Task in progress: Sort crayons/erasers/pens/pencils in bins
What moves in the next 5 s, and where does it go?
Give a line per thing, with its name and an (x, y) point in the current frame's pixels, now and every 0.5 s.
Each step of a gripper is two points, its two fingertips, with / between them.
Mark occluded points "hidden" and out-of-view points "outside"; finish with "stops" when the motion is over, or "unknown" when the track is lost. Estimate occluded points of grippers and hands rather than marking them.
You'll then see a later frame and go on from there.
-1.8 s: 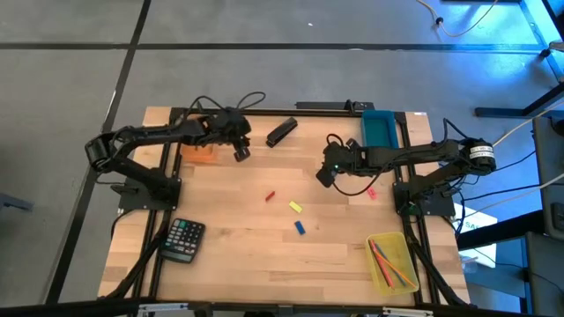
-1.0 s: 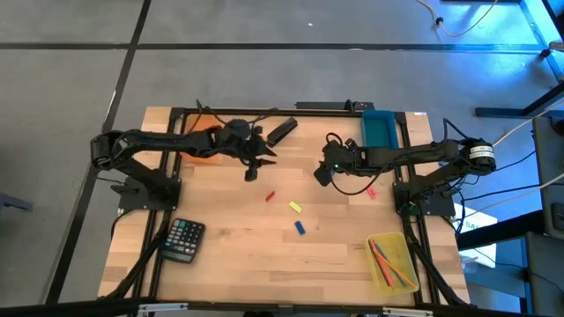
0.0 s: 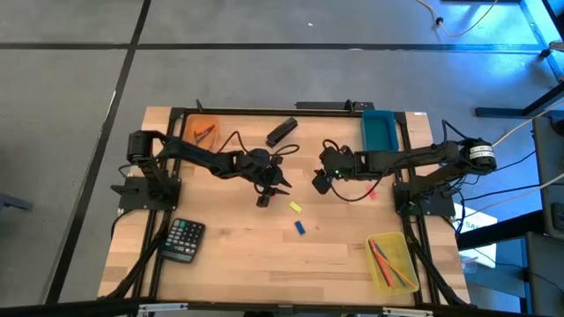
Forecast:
red crayon: hidden hidden hidden (270, 195) (270, 195) (270, 196) (270, 196) (271, 196) (274, 188) (287, 176) (293, 158)
robot's left gripper: (291, 188)/(289, 194) (291, 178)/(290, 184) (280, 187)/(281, 193) (275, 184)/(277, 190) (271, 186)/(274, 191) (268, 196)/(271, 201) (267, 192)/(270, 197) (269, 195)/(271, 200) (274, 189)/(275, 189) (289, 178)/(289, 179) (295, 159)/(295, 160)
robot's right gripper: (315, 170)/(322, 163) (316, 170)/(323, 162) (315, 168)/(321, 159) (306, 163)/(312, 153) (301, 154)/(307, 143) (302, 164)/(308, 153) (304, 159)/(310, 149) (309, 160)/(316, 150) (309, 161)/(315, 152) (304, 164)/(306, 155) (298, 148)/(302, 138)

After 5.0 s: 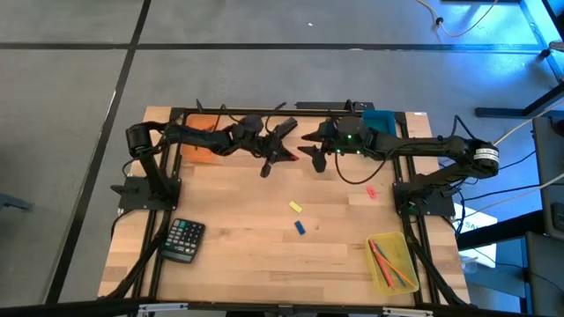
red crayon: (293, 158) (295, 151) (295, 151) (296, 149) (305, 140) (334, 131) hidden hidden hidden hidden hidden
robot's left gripper: (295, 159)/(295, 160) (296, 153)/(296, 154) (296, 153)/(296, 154) (297, 148)/(297, 150) (292, 140)/(293, 148) (287, 142)/(289, 150) (289, 146)/(290, 154) (291, 150)/(292, 158) (292, 156)/(292, 164) (292, 156)/(292, 164) (294, 169)/(291, 177)
robot's right gripper: (298, 148)/(302, 138) (295, 153)/(299, 144) (296, 153)/(296, 151) (296, 151)/(296, 150) (302, 142)/(302, 142) (327, 138)/(328, 137) (368, 123)/(369, 123) (381, 132)/(383, 131) (377, 130)/(387, 127) (374, 130)/(385, 128) (361, 133)/(371, 131)

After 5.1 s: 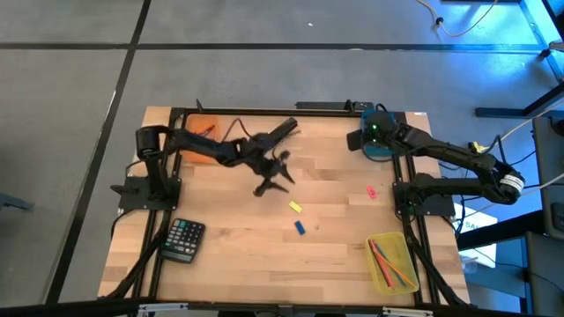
yellow eraser: (295, 207) (295, 207) (299, 195) (302, 183) (304, 164) (307, 152) (308, 152) hidden hidden hidden hidden
robot's left gripper: (294, 181)/(289, 189) (296, 200)/(290, 207) (296, 203)/(291, 210) (297, 196)/(296, 199) (304, 158)/(304, 161) (307, 151)/(307, 154) (307, 150)/(307, 154) (305, 148)/(306, 155) (297, 165)/(296, 174) (299, 176)/(297, 184) (298, 174)/(296, 183)
robot's right gripper: (355, 133)/(365, 130) (345, 133)/(354, 129) (339, 138)/(348, 133) (335, 138)/(343, 133) (322, 148)/(328, 142) (306, 154)/(309, 149) (306, 153)/(309, 150) (313, 145)/(313, 144) (370, 129)/(371, 128) (377, 127)/(380, 126) (356, 132)/(366, 128)

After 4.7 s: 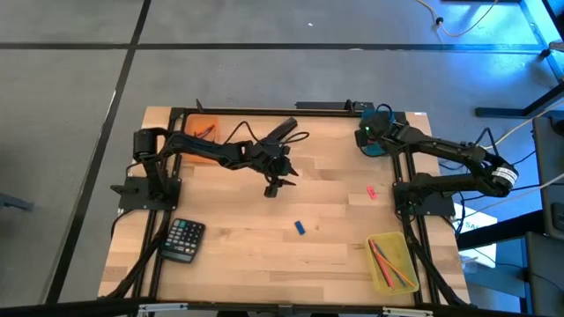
blue eraser: (300, 227) (300, 227) (300, 227) (300, 227) (302, 227) (310, 216) (329, 187) (347, 158) (360, 146) (368, 138) (366, 130)
robot's left gripper: (298, 177)/(296, 185) (300, 182)/(297, 190) (313, 208)/(309, 215) (304, 226)/(299, 231) (302, 226)/(299, 231) (307, 212)/(305, 216) (321, 183)/(320, 188) (348, 156)/(348, 161) (364, 140)/(364, 144) (371, 136)/(372, 140) (369, 129)/(369, 133)
robot's right gripper: (376, 129)/(382, 127) (344, 135)/(352, 130) (335, 148)/(342, 142) (333, 155)/(340, 150) (331, 162)/(337, 156) (331, 168)/(337, 162) (339, 171)/(346, 165) (361, 152)/(369, 144) (370, 142)/(378, 135) (375, 131)/(384, 125) (380, 126)/(389, 120)

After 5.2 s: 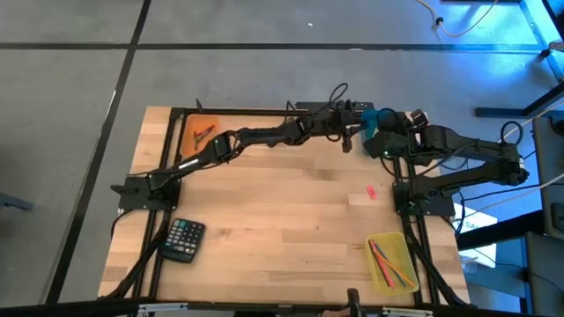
blue eraser: (365, 126) (365, 115) (367, 121) (367, 129) (368, 135) (369, 140) (370, 144) (370, 146) (370, 146) (370, 146) hidden
robot's left gripper: (368, 123)/(368, 127) (366, 114)/(367, 118) (367, 118)/(368, 122) (369, 126)/(369, 130) (369, 129)/(370, 132) (369, 131)/(370, 134) (374, 143)/(374, 146) (375, 145)/(375, 148) (375, 144)/(375, 147) (370, 131)/(370, 140) (359, 131)/(359, 139)
robot's right gripper: (380, 125)/(390, 119) (380, 125)/(390, 119) (380, 126)/(389, 120) (383, 126)/(392, 120) (380, 129)/(389, 124) (382, 134)/(392, 130) (387, 138)/(395, 136) (374, 146)/(381, 144) (376, 145)/(378, 145) (385, 133)/(386, 133) (379, 137)/(381, 137)

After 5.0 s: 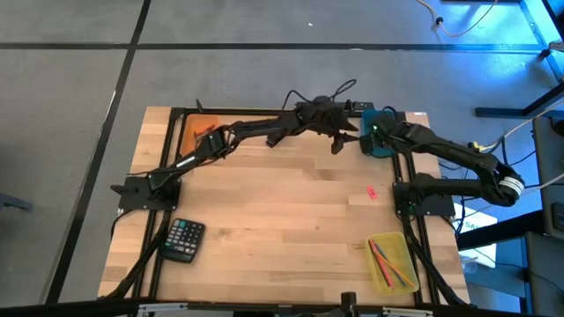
pink eraser: (371, 192) (371, 192) hidden hidden hidden hidden hidden (356, 163) hidden hidden (370, 135)
robot's left gripper: (359, 131)/(359, 139) (361, 157)/(359, 166) (355, 168)/(353, 177) (347, 156)/(346, 166) (349, 173)/(346, 182) (352, 191)/(350, 201) (326, 214)/(324, 224) (309, 187)/(310, 196) (307, 182)/(308, 191) (307, 180)/(308, 189) (301, 173)/(302, 182)
robot's right gripper: (379, 137)/(381, 137) (374, 134)/(386, 131) (383, 172)/(393, 167) (368, 191)/(375, 187) (369, 196)/(376, 191) (369, 194)/(371, 192) (363, 188)/(365, 186) (356, 167)/(358, 166) (375, 132)/(378, 132) (369, 134)/(374, 133) (367, 126)/(380, 124)

